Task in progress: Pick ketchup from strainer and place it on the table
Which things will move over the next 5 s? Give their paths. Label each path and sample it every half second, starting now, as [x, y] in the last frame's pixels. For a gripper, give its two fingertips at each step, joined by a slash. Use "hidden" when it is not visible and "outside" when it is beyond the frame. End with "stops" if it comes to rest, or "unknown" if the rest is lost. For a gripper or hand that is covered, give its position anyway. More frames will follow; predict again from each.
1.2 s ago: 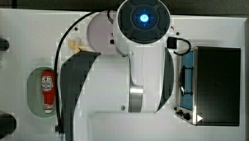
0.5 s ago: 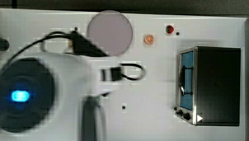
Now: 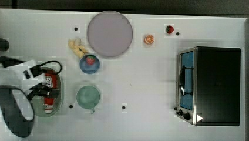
red ketchup bottle: [49, 90] [49, 90] [49, 90] [49, 90] [49, 90] [48, 90] [43, 85] [56, 72] [73, 63] hidden hidden
gripper: [55, 91]/[32, 84] [38, 97]/[16, 96] [45, 93]/[25, 94] [50, 96]/[32, 96] [58, 95]/[41, 95] [56, 94]/[45, 93] [48, 92]/[36, 91] [51, 79]/[36, 75] [101, 68]/[90, 60] [143, 77]/[136, 67] [142, 86]/[133, 74]

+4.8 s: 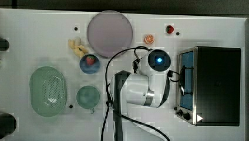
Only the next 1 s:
gripper: [145, 82]/[137, 71] [138, 92]/[127, 79] [138, 70]/[123, 54]

